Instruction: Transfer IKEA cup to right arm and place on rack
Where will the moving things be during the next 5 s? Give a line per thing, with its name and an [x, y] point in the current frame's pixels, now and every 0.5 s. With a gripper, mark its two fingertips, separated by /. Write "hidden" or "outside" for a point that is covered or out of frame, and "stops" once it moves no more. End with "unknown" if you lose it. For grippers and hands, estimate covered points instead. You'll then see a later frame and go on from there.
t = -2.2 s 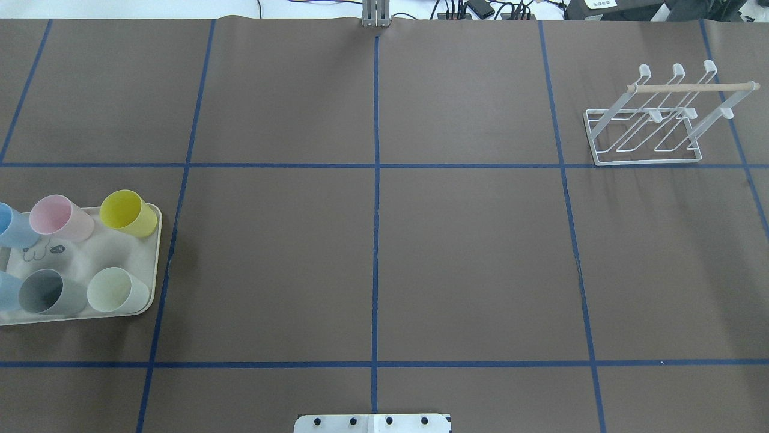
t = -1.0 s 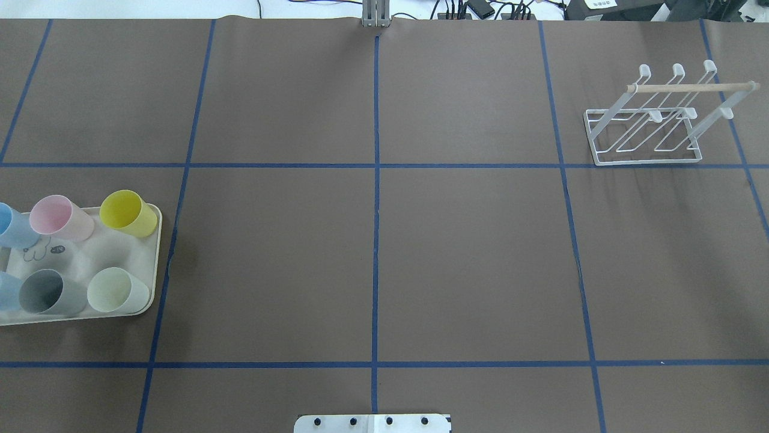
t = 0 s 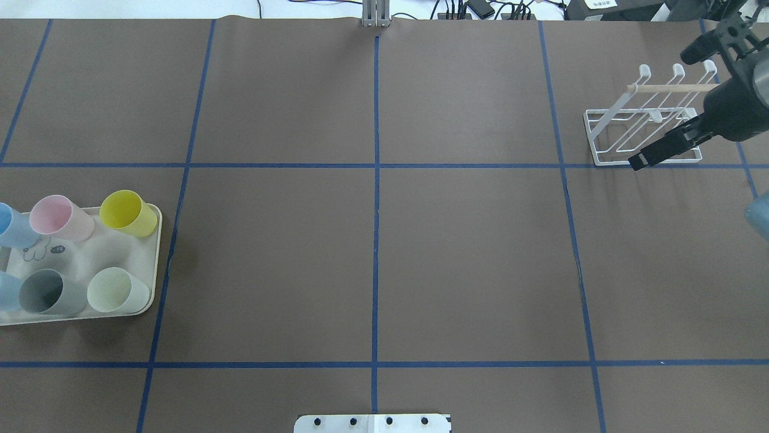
light blue cup: [13, 226] [13, 226] [13, 226] [13, 226] [13, 226] [11, 225] [6, 216] [3, 185] [1, 147] [35, 128] [130, 126]
robot's left gripper: outside outside outside outside outside outside outside outside outside outside [94, 129]/[94, 128]
robot's right gripper: [632, 165]/[668, 146] [602, 172]/[637, 151] [600, 174]/[634, 153] [600, 175]/[634, 154] [600, 174]/[634, 153] [600, 174]/[634, 153] [595, 172]/[627, 149] [557, 171]/[584, 145] [511, 178]/[531, 147] [476, 197]/[489, 161] [421, 222]/[438, 182]

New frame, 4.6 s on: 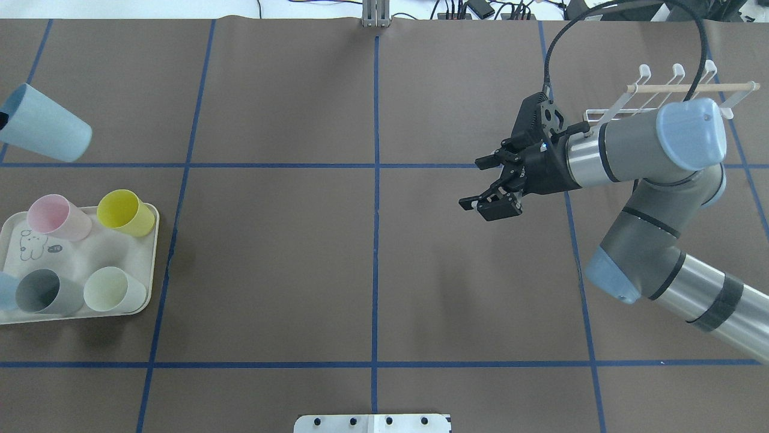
light blue cup: [47, 124] [160, 129] [237, 151] [314, 174] [341, 194] [351, 209] [355, 213] [357, 218] [357, 219] [360, 218] [390, 186]
robot's left gripper: [6, 122]/[6, 122] [128, 131]/[129, 130] [214, 157]/[214, 157] [291, 184]/[291, 183] [313, 206]/[313, 205] [322, 217]/[323, 216] [328, 220]/[329, 219] [328, 221]/[329, 221] [328, 222]/[329, 220] [308, 225]/[333, 202] [267, 197]/[297, 167]
robot's right gripper: [462, 204]/[476, 168] [406, 227]/[424, 186] [389, 236]/[407, 194] [376, 238]/[394, 193] [366, 248]/[383, 199] [364, 251]/[381, 201] [361, 258]/[377, 207] [357, 259]/[372, 210] [355, 252]/[366, 215] [357, 250]/[369, 214] [382, 219]/[395, 185]

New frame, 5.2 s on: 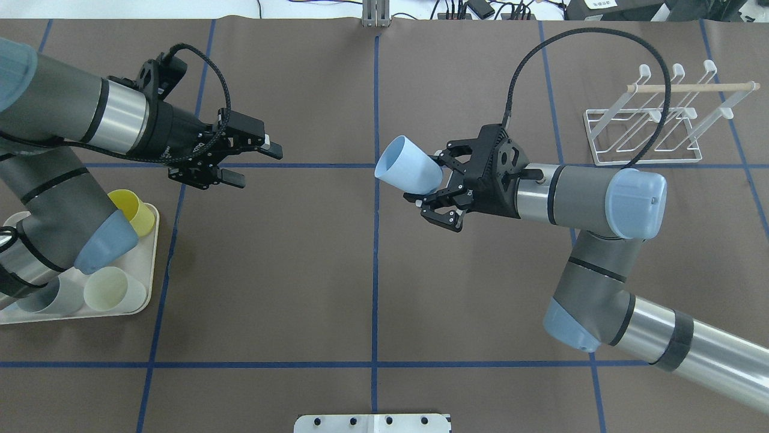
light blue cup: [408, 166] [491, 107] [594, 42] [666, 7] [686, 13] [691, 30] [686, 48] [681, 58] [676, 64] [673, 68] [670, 72]
robot's left gripper: [244, 178]/[278, 153] [148, 120]/[193, 113] [9, 95]/[62, 108] outside/[32, 114] outside/[23, 127] outside/[23, 130] outside/[24, 131] stops
robot's right gripper: [407, 195]/[421, 162] [489, 136]/[499, 101] [609, 58]/[607, 19] outside outside [729, 19]/[698, 2] [727, 39]/[696, 23] [719, 47]/[689, 32] [713, 53]/[682, 38] [710, 58]/[679, 44] [708, 61]/[677, 47]

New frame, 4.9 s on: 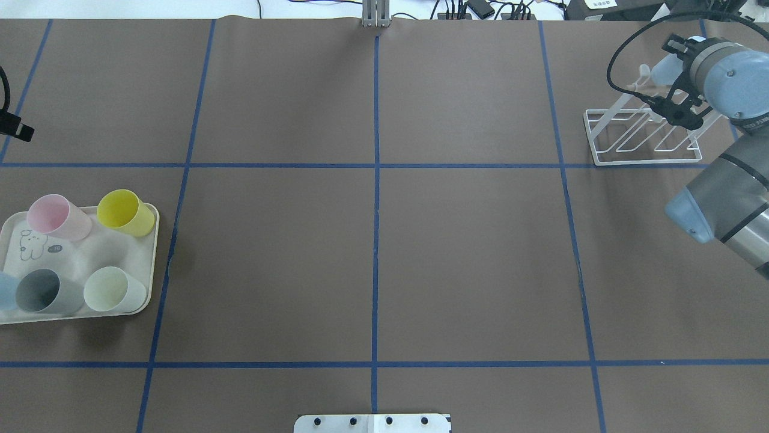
pink cup: [59, 218] [59, 218] [59, 218] [59, 218] [59, 218] [59, 218] [59, 218] [59, 218] [59, 219] [46, 216] [23, 181]
robot's left gripper: outside/[27, 134] outside/[27, 134] outside/[26, 134] outside/[21, 134] outside/[11, 151] outside/[18, 166] [14, 187]/[55, 193] [23, 204]/[48, 208] [27, 210]/[36, 211] [24, 212]/[25, 212] outside
robot's right gripper: [708, 61]/[677, 47] [712, 65]/[670, 46] [695, 50]/[653, 27] [643, 67]/[625, 23] [597, 94]/[609, 41] [555, 118]/[582, 75] [541, 150]/[565, 111] [539, 156]/[563, 117] [536, 160]/[560, 121] [532, 165]/[555, 125] [498, 184]/[519, 142]

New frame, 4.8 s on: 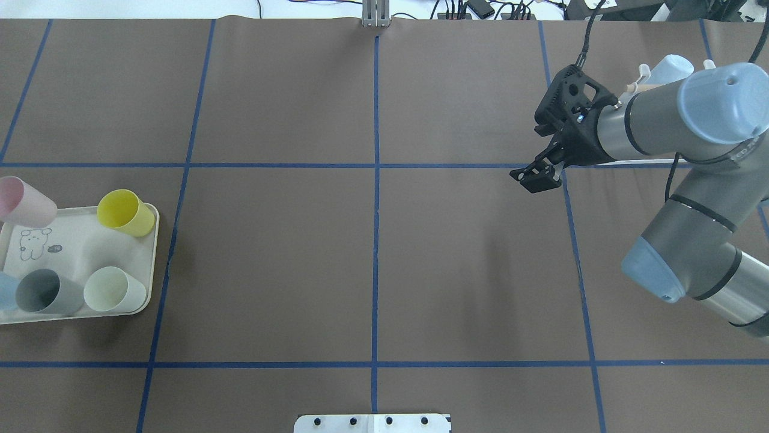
pink cup: [22, 202] [33, 154] [95, 126] [167, 135] [296, 167] [388, 193] [399, 205] stops
robot's left gripper: outside outside [58, 123]/[58, 123] [197, 147]/[197, 146] [314, 177]/[314, 177] [358, 202]/[358, 201] [369, 213]/[370, 213] stops
robot's right gripper: [515, 175]/[537, 135] [477, 194]/[496, 151] [454, 209]/[468, 165] [435, 223]/[447, 176] [416, 237]/[429, 188] [406, 243]/[419, 193] stops

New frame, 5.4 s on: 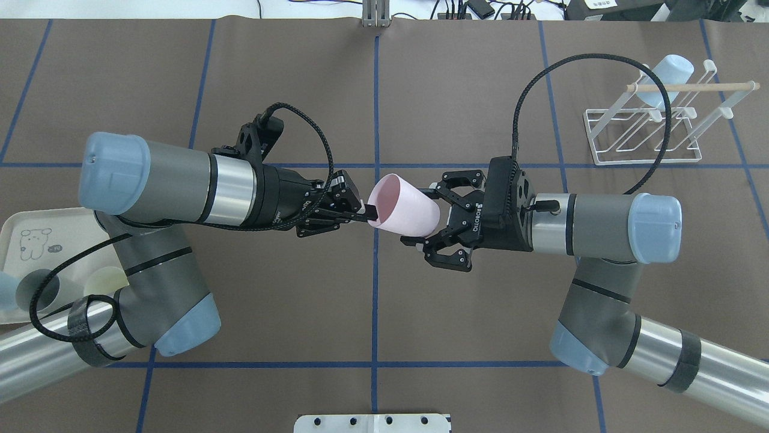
pink cup: [404, 206] [408, 202] [413, 199] [422, 191] [481, 139] [539, 87] [606, 39] [648, 10] [656, 18] [658, 33] [656, 43]
robot's left gripper: [372, 213]/[373, 212] [371, 212]/[371, 212] [357, 216]/[378, 198] [304, 201]/[336, 171] [228, 175]/[264, 153] [107, 156]/[153, 154] [6, 140]/[55, 149] [4, 146]/[52, 155] stops
robot's right gripper: [403, 238]/[413, 196] [402, 235]/[411, 198] [404, 235]/[413, 199] [421, 223]/[430, 189] [474, 170]/[483, 137] [541, 111]/[549, 76] [629, 51]/[629, 13] outside [701, 0]/outside [694, 22]/[666, 3] [683, 39]/[656, 22]

